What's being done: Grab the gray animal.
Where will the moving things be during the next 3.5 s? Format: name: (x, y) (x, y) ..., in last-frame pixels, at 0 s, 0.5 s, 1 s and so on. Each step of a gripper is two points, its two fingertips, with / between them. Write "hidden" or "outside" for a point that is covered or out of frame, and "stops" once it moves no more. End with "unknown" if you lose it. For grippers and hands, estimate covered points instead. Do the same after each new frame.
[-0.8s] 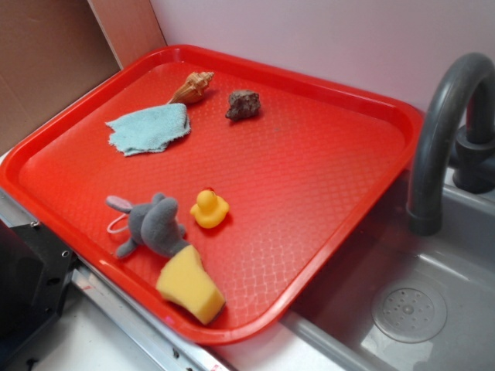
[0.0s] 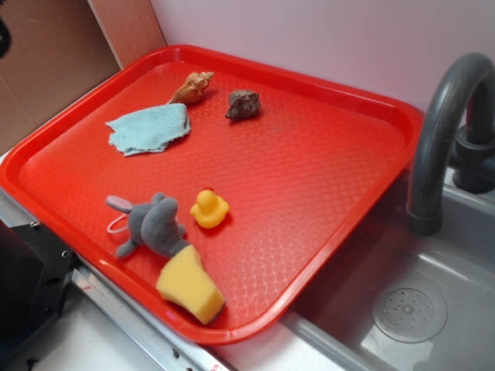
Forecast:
gray plush animal: (152, 225) (152, 225) (152, 225) (152, 225) (151, 226) (150, 227) (135, 206) (121, 184)
robot's right gripper: outside/(4, 37) (99, 33)/(77, 85) (143, 95)/(108, 146) (162, 150)/(128, 200) (184, 196)/(152, 243) (190, 219)/(160, 264) (182, 223)/(163, 254) (139, 139)/(136, 162)

